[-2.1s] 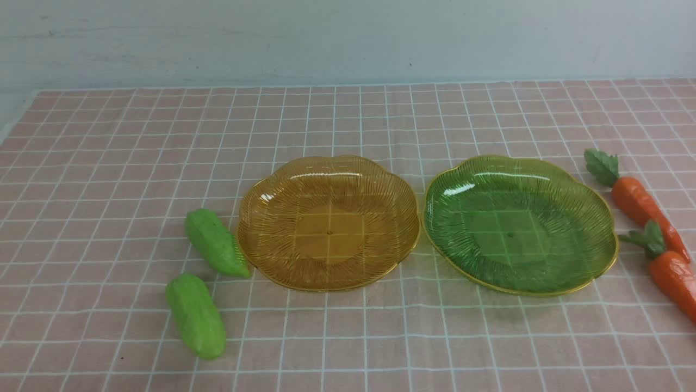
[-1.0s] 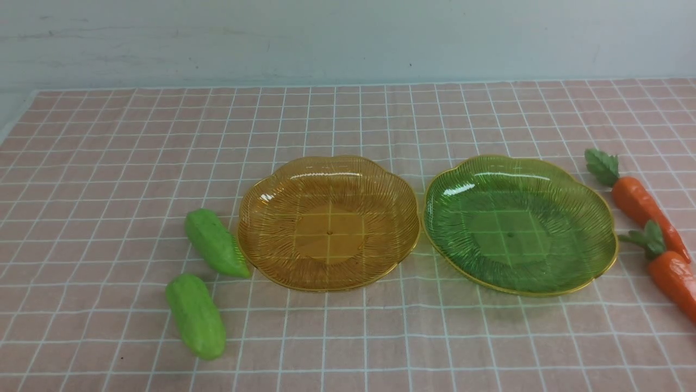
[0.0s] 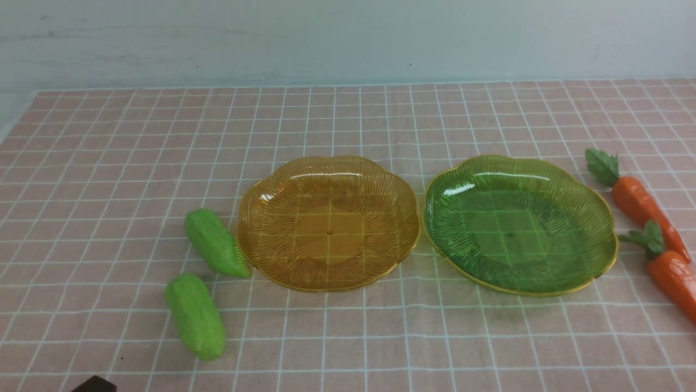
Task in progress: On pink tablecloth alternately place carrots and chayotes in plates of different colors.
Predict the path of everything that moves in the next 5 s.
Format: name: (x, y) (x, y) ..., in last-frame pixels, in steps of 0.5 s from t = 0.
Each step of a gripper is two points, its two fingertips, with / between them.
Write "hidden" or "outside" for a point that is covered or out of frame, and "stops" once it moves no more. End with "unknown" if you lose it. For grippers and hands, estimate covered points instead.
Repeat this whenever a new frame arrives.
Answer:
orange carrot with green leaves: (674, 277) (674, 277) (674, 277) (674, 277) (681, 255) (619, 205) (504, 201) (492, 235) stops
orange carrot with green leaves: (639, 205) (639, 205) (639, 205) (639, 205) (639, 205) (639, 205) (639, 205) (639, 205) (641, 203) (612, 206) (532, 218)
robot's left gripper: (104, 387)/(104, 387) outside outside outside outside outside outside outside outside outside (117, 362)/(164, 342)
robot's right gripper: outside outside (695, 310)/outside (685, 319)/outside (664, 232)/(689, 232) (488, 218)/(518, 216) (631, 206)/(683, 208) (639, 243)/(677, 241) (606, 210)/(623, 213) (545, 252)/(596, 254) (576, 239)/(625, 233)

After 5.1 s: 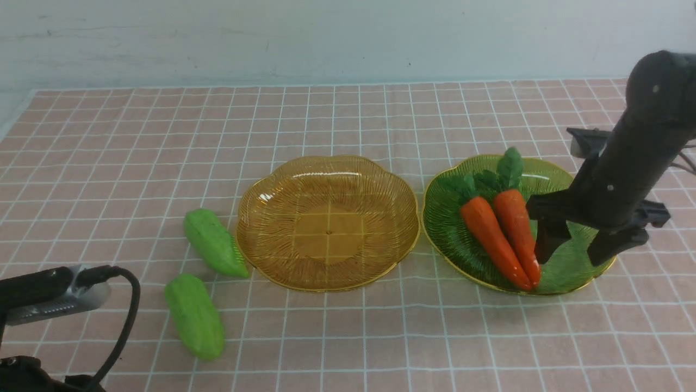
green chayote: (196, 316) (192, 318) (188, 320) (187, 300) (253, 255) (292, 241) stops
green chayote: (216, 243) (216, 243) (216, 243) (216, 243) (216, 243) (216, 243) (207, 223) (270, 208) (320, 213) (327, 222) (337, 222)
robot's left gripper: (131, 354)/(178, 331) (180, 332)/(220, 309) (193, 283)/(219, 275) (282, 227)/(322, 213) (195, 234)/(230, 220) (202, 209)/(226, 203) (319, 199)/(343, 193) (324, 207)/(360, 195) (327, 114)/(336, 113) (324, 79)/(324, 79) (302, 40)/(302, 40)
robot's right gripper: (584, 234)/(634, 227) (591, 235)/(641, 226) (577, 233)/(626, 226) (568, 232)/(614, 225) (568, 232)/(614, 225) (567, 232)/(613, 225) (561, 229)/(604, 226) (624, 202)/(667, 202) outside outside outside

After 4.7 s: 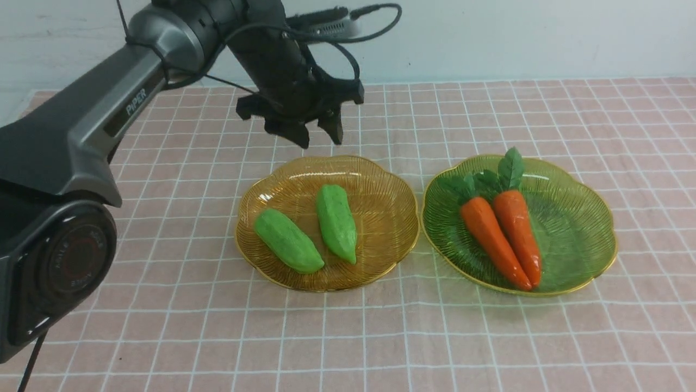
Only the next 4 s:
robot's left gripper: (321, 65)/(321, 65) (271, 42)/(271, 42) (109, 3)/(109, 3) outside (21, 298)/(21, 298) (82, 347)/(82, 347) (41, 386)/(41, 386) outside outside

